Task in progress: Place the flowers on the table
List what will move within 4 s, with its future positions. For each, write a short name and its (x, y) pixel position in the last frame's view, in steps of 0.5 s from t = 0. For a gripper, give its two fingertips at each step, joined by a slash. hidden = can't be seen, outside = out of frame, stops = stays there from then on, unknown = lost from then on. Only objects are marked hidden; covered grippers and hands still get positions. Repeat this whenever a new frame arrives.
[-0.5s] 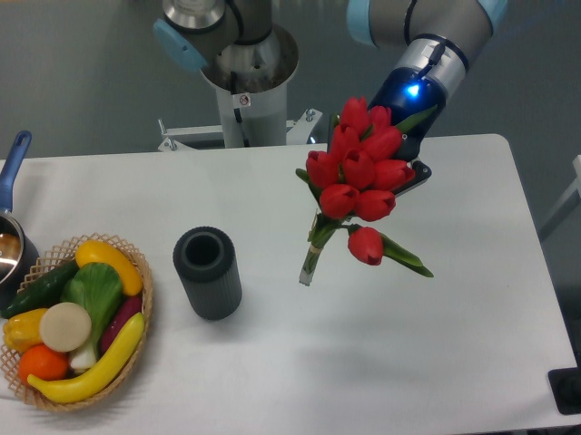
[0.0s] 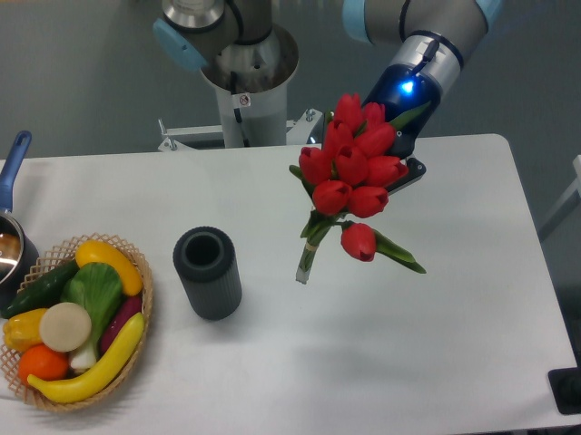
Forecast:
bouquet of red tulips: (350, 186) (367, 196) (383, 206) (395, 222) (376, 249) (363, 269) (359, 281) (352, 281) (345, 280)
gripper: (343, 213)/(320, 199) (352, 219)/(329, 206) (380, 225)/(357, 216) (409, 230)/(387, 224) (391, 244)/(375, 235) (379, 264)/(365, 253) (378, 276)/(364, 264) (375, 282)/(355, 263) (382, 274)/(346, 243)

